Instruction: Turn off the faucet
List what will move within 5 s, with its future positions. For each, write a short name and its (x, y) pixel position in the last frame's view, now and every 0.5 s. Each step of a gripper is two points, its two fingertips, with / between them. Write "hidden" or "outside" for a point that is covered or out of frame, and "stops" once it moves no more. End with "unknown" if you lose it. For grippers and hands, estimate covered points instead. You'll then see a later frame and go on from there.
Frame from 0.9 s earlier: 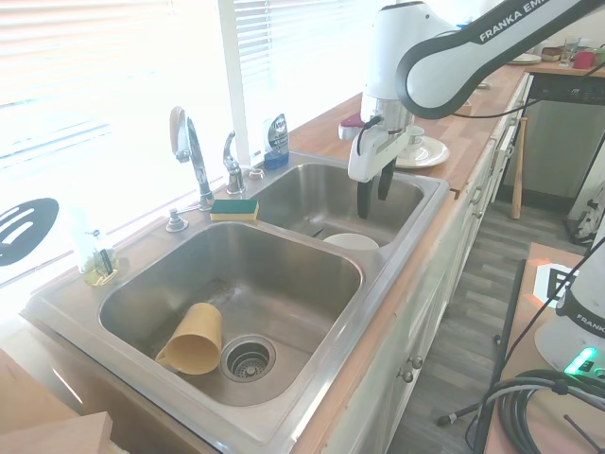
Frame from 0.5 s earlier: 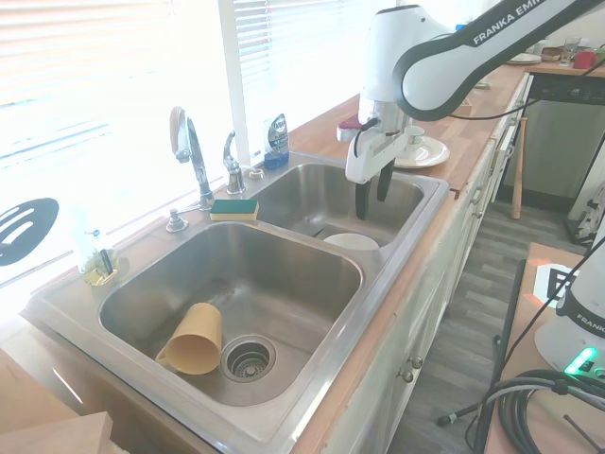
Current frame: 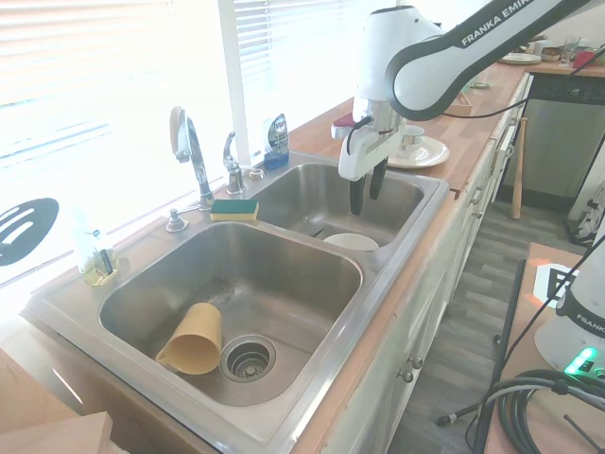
robot gripper: (355, 214)/(373, 198) (358, 210)/(369, 201) (333, 194)/(337, 191) (278, 170)/(281, 168) (237, 143)/(240, 142) (233, 137)/(235, 135) (233, 138)/(236, 136) (238, 147)/(241, 145) (243, 152)/(246, 150) (261, 159)/(264, 157) (296, 172)/(299, 170)

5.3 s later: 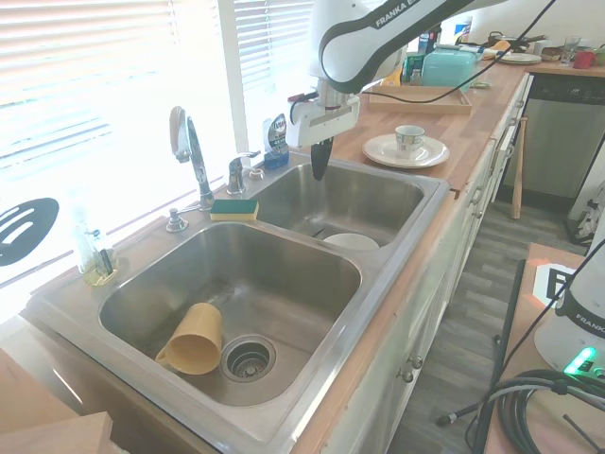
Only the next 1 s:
robot gripper: (318, 180)/(320, 178) (386, 193)/(389, 190) (399, 201)/(402, 199)

